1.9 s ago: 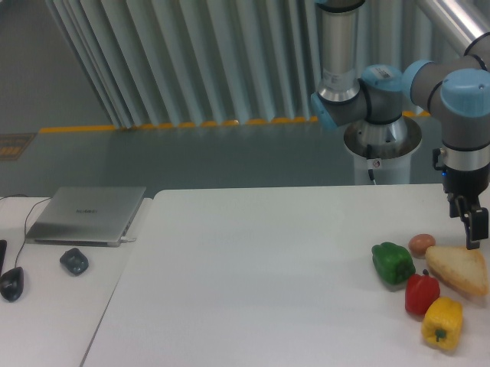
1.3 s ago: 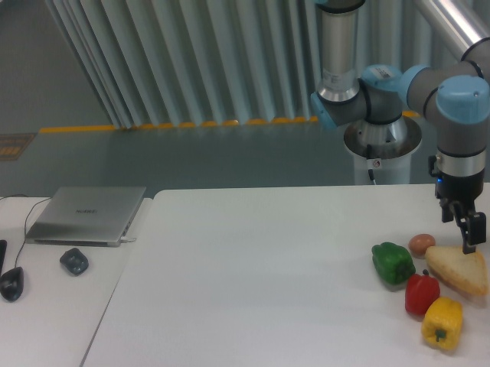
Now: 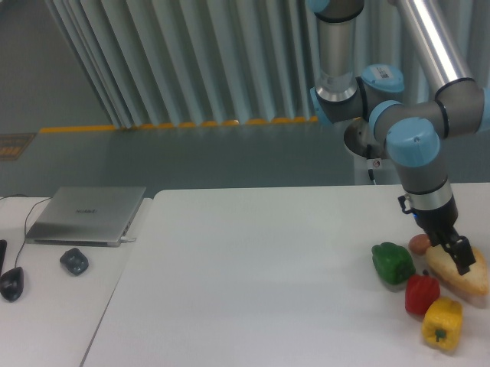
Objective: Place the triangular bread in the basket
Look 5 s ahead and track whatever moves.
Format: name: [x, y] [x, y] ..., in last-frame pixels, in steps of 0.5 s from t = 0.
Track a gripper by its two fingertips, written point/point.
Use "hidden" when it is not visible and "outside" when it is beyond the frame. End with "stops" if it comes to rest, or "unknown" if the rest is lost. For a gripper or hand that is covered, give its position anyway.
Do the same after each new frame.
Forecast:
triangular bread: [460, 271] [460, 270] [459, 271] [460, 276] [456, 268] [451, 265] [449, 263] [449, 264] [449, 265] [451, 267] [445, 263]
gripper: [464, 269]/[438, 243] outside/[469, 256] outside/[469, 266] outside/[473, 278] [485, 286]/[483, 285] [488, 282]/[488, 282] [488, 274]/[483, 270] outside/[467, 260] outside/[459, 269] outside/[459, 269] [479, 285]/[470, 278]

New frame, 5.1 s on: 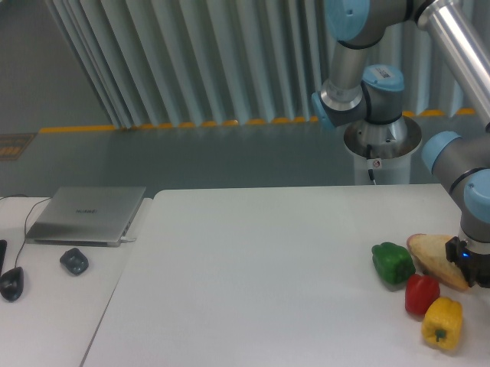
gripper: [475, 282]/[473, 280] [477, 276]/[477, 276] [487, 264]/[487, 264] outside/[468, 239] [488, 266]/[459, 234] [474, 268]/[446, 238] [458, 256]/[437, 226] [439, 253]/[421, 222] [444, 256]/[425, 225] [445, 264]/[426, 233] [433, 269]/[414, 238]

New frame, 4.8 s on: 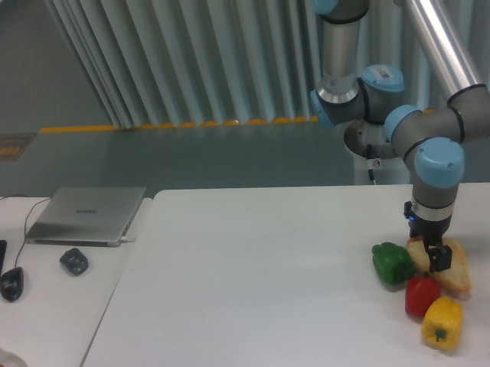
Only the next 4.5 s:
triangular bread: [444, 265] [448, 261] [459, 256] [475, 251] [487, 250] hidden hidden hidden hidden hidden
brown egg: [419, 245] [426, 237] [452, 225] [469, 219] hidden hidden hidden hidden hidden hidden
gripper: [434, 267]/[416, 236] [438, 262]/[430, 249] [442, 249]/[442, 248] [455, 246]/[454, 245] outside outside outside outside outside outside

